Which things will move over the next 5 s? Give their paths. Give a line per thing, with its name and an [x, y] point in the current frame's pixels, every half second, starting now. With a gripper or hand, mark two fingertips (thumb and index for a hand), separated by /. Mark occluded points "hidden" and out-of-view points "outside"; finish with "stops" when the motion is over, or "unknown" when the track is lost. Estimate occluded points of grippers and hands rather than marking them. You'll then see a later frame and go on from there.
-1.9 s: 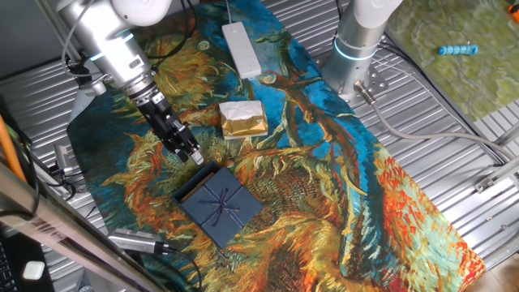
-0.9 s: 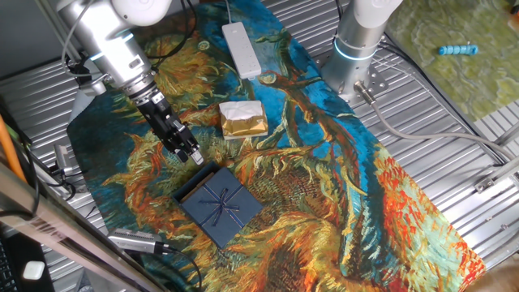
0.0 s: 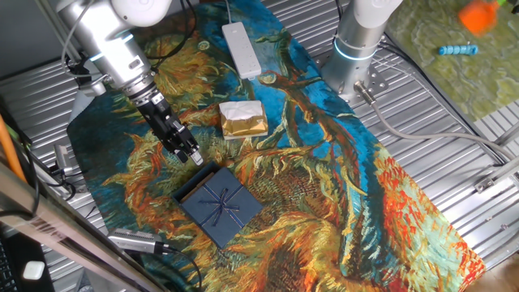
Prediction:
blue ridged toy stick: [458, 50] [451, 53] [446, 56] [444, 57] [444, 57] [444, 57] [444, 57] [444, 57] [443, 57] [484, 75] hidden
orange toy shovel with green handle: [480, 15] [477, 36] [493, 42] [511, 40] hidden hidden hidden [490, 14] [511, 41] hidden hidden
human hand: outside outside outside outside outside outside outside outside [464, 78]/[453, 64] [497, 86]/[494, 71] outside

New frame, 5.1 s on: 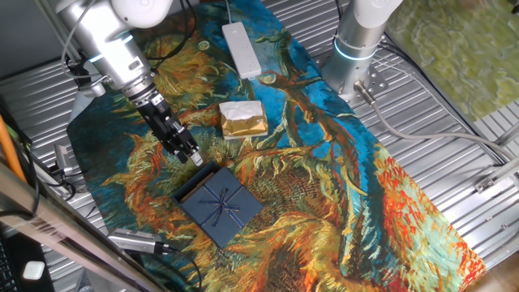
orange toy shovel with green handle: hidden [487, 2] [513, 47] hidden hidden hidden [515, 15] [516, 15] hidden hidden hidden

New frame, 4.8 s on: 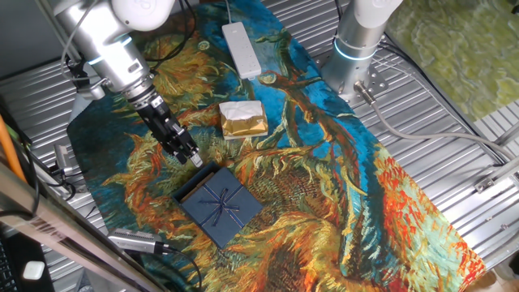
gripper: [198, 164]/[186, 162] [198, 164]/[186, 162] [198, 164]/[186, 162] [198, 164]/[186, 162] [199, 164]/[187, 163] [208, 175]/[195, 173] [213, 196]/[200, 191] [215, 209]/[202, 203] [216, 209]/[201, 202] [215, 209]/[198, 202] [215, 205]/[197, 198]

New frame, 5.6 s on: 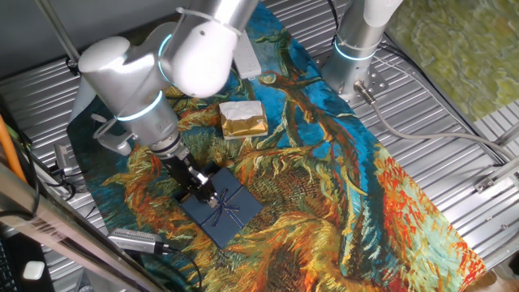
orange toy shovel with green handle: hidden hidden hidden hidden hidden hidden [512, 37] [508, 44] stops

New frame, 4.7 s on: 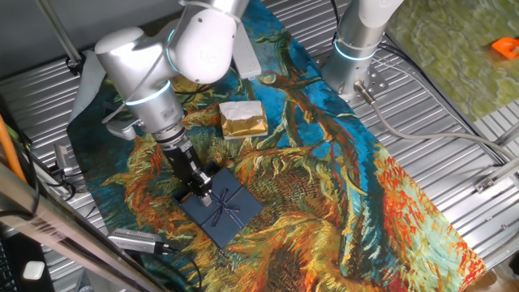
dark blue gift box lid with ribbon: [221, 207] [219, 204] [216, 201] [215, 199] [213, 198] stops
orange toy shovel with green handle: [507, 47] [507, 47] [507, 44] [510, 33] [511, 23] [503, 37] [494, 46] [491, 47] [487, 40] [483, 32] [478, 24]
gripper: [208, 203]/[208, 203] [206, 199]/[206, 199] [202, 194]/[202, 194] [200, 192]/[200, 192] [200, 190]/[200, 190] [196, 188]/[196, 188] [196, 188]/[196, 188] [192, 186]/[192, 186] [197, 186]/[197, 186] [204, 188]/[204, 188] [208, 193]/[208, 193]

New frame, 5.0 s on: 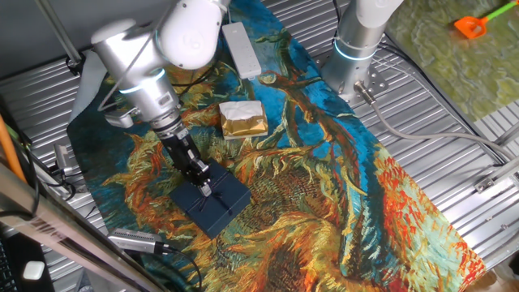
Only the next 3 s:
orange toy shovel with green handle: [478, 24] [478, 30] [488, 39] [490, 31] [481, 18] [487, 17] [497, 22]
gripper: [208, 193]/[208, 193] [211, 197]/[211, 197] [213, 200]/[213, 200] [214, 202]/[214, 202] [214, 204]/[214, 204] [214, 203]/[214, 203] [217, 202]/[210, 199]

